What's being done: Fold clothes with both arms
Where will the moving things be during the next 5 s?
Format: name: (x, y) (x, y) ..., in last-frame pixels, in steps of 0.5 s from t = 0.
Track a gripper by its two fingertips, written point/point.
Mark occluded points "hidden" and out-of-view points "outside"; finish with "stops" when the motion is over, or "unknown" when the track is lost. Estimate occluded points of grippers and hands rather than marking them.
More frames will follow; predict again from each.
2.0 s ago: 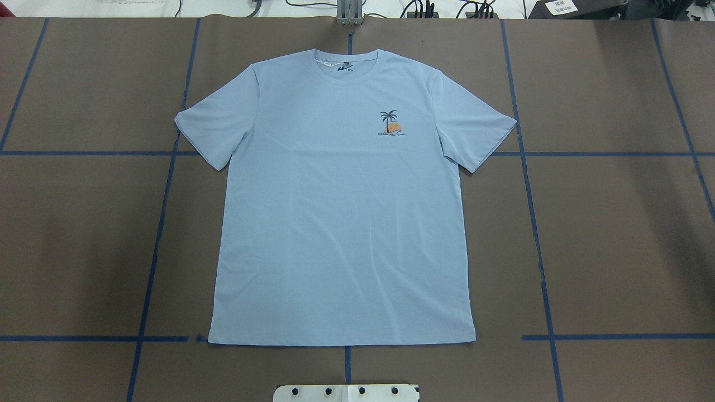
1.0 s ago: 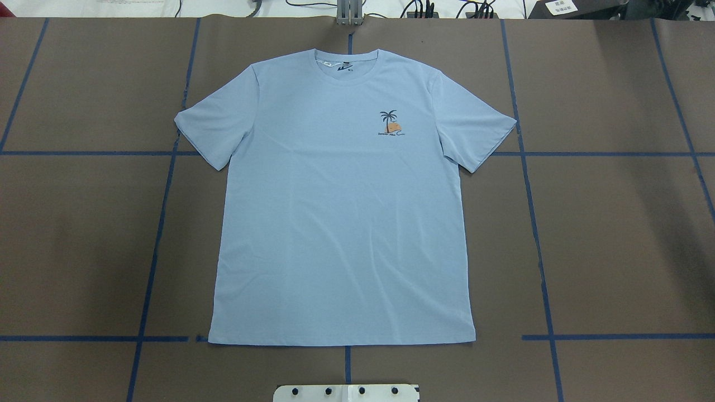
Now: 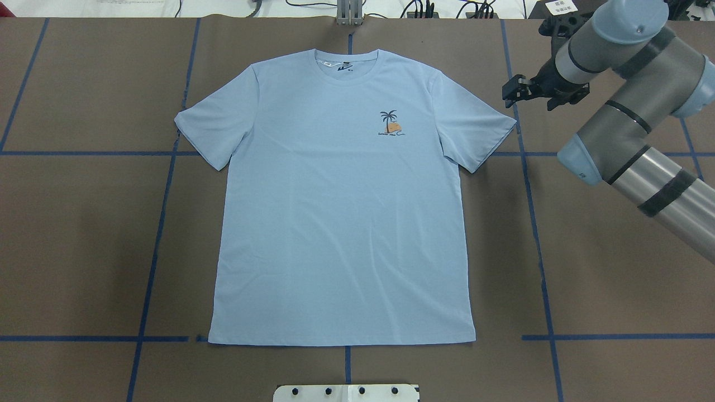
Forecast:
robot's left gripper: outside outside outside outside outside outside outside/(4, 109) (121, 116)/(154, 116) (152, 115)/(185, 113) (153, 116)/(177, 114) (159, 114)/(183, 113)
robot's right gripper: (508, 104)/(547, 107) (496, 103)/(528, 107) (497, 118)/(526, 121) (510, 121)/(510, 121) (451, 117)/(451, 117) (382, 106)/(385, 107) (320, 103)/(350, 117) (332, 123)/(371, 147) (398, 124)/(439, 151) (401, 135)/(441, 157) (405, 137)/(445, 159)

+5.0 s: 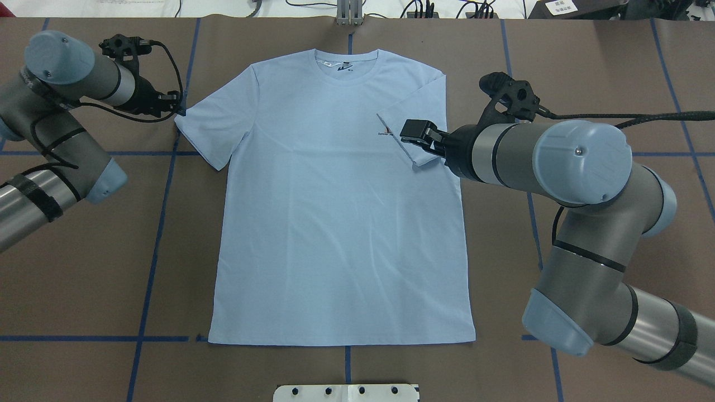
robot's left gripper: (160, 114)/(183, 113) (164, 117)/(186, 116) (168, 121)/(187, 120) (186, 117)/(186, 117) (240, 111)/(241, 111) (283, 103)/(283, 103) (297, 118)/(314, 110) (288, 161)/(318, 148) (299, 219)/(331, 204) (300, 238)/(333, 223) (298, 242)/(329, 227)
robot's right gripper: (405, 137)/(445, 159) (409, 135)/(449, 157) (412, 136)/(452, 157) (414, 137)/(454, 158) (416, 142)/(456, 163) (413, 155)/(452, 174) (411, 158)/(451, 177) (408, 209)/(447, 229) (427, 266)/(466, 287) (436, 299)/(472, 320) (447, 313)/(481, 332)

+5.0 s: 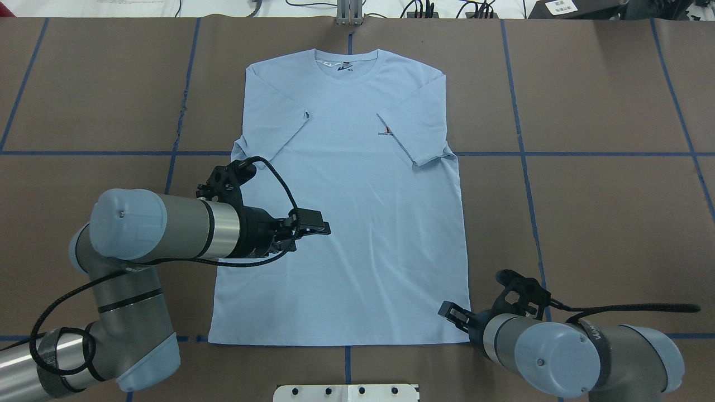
robot's left gripper: (298, 243)/(329, 227) (298, 248)/(330, 232) (298, 248)/(330, 232) (293, 253)/(325, 238) (252, 286)/(288, 274) (213, 309)/(247, 298) (203, 322)/(233, 312) (204, 341)/(232, 332) (210, 345)/(227, 340) (224, 351)/(225, 351) (235, 360)/(235, 360)
robot's right gripper: (448, 313)/(481, 333) (452, 322)/(482, 340) (461, 333)/(483, 345) (467, 338)/(468, 338) (466, 329)/(466, 329) (466, 327)/(466, 328) (466, 327)/(466, 328) (466, 327)/(466, 328) (466, 328)/(466, 328) (467, 327)/(467, 327) (484, 334)/(484, 335)

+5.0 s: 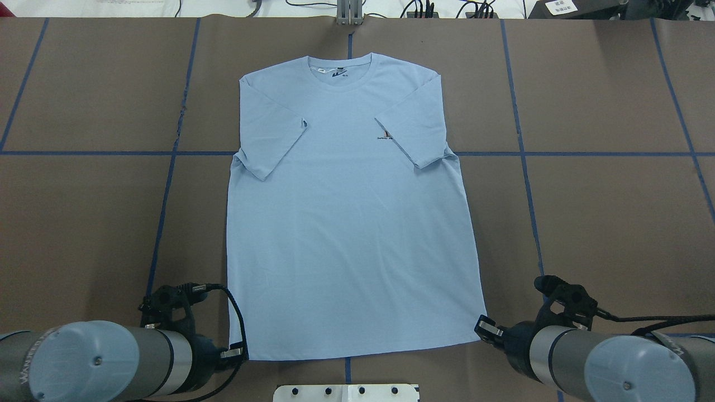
light blue T-shirt: (350, 210) (351, 209) (348, 182) (345, 157) (345, 148) (344, 139) stops
robot's left gripper: (235, 360)/(236, 360) (249, 335)/(249, 335) (245, 234)/(245, 234) (228, 159)/(228, 159) (224, 104)/(224, 104) (230, 91)/(230, 91) (232, 91)/(233, 91) (231, 92)/(232, 92) (226, 93)/(237, 89) stops
robot's right gripper: (485, 334)/(485, 335) (487, 307)/(488, 307) (476, 228)/(477, 228) (460, 138)/(460, 138) (447, 89)/(448, 89) (445, 78)/(446, 78) (441, 77)/(442, 77) (442, 81)/(443, 81) (431, 81)/(442, 86) (438, 133)/(458, 143) (450, 169)/(472, 182)

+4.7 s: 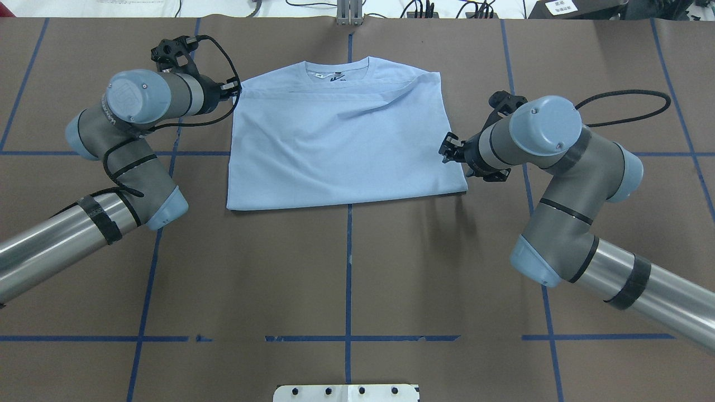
light blue T-shirt: (344, 136) (344, 136) (344, 136) (352, 145) (380, 175) (414, 220) (421, 248) (421, 248) (421, 248) (420, 247) (404, 236)
robot's left gripper: (226, 96)/(237, 91) (226, 96)/(238, 92) (227, 96)/(239, 91) (229, 97)/(241, 92) (254, 110)/(266, 105) (299, 141)/(310, 135) (301, 195)/(315, 187) (291, 216)/(305, 206) (281, 233)/(298, 222) (280, 243)/(295, 233) (281, 239)/(284, 237)
robot's right gripper: (446, 158)/(467, 170) (452, 174)/(473, 186) (455, 180)/(471, 189) (461, 185)/(462, 185) (504, 259)/(505, 259) (506, 344)/(507, 345) (492, 343)/(512, 354) (481, 302)/(523, 329) (477, 292)/(518, 318) (483, 274)/(522, 302) (478, 268)/(517, 295)

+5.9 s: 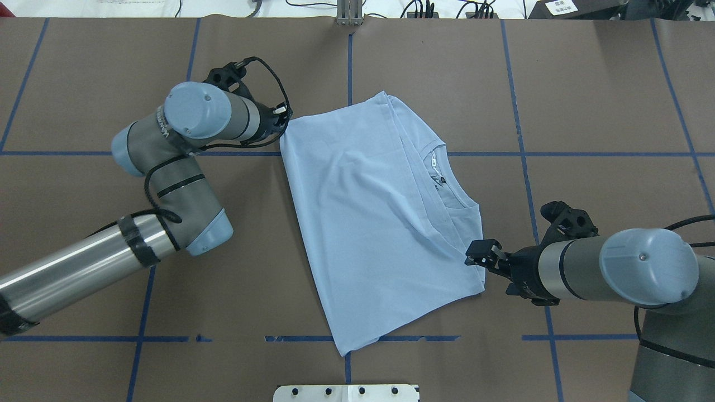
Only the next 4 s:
light blue T-shirt: (378, 217) (372, 196) (369, 191) stops
robot's left gripper: (279, 130)/(280, 130) (292, 97)/(292, 97) (293, 94)/(295, 92) (302, 88)/(314, 79) (301, 93)/(314, 84) (299, 95)/(312, 86) (297, 97)/(310, 87) stops
robot's right gripper: (469, 261)/(507, 288) (459, 249)/(495, 276) (443, 237)/(478, 263) (437, 243)/(471, 267) (436, 253)/(470, 277) (432, 264)/(465, 288) (430, 269)/(456, 290) (434, 274)/(449, 285) (441, 277)/(442, 277)

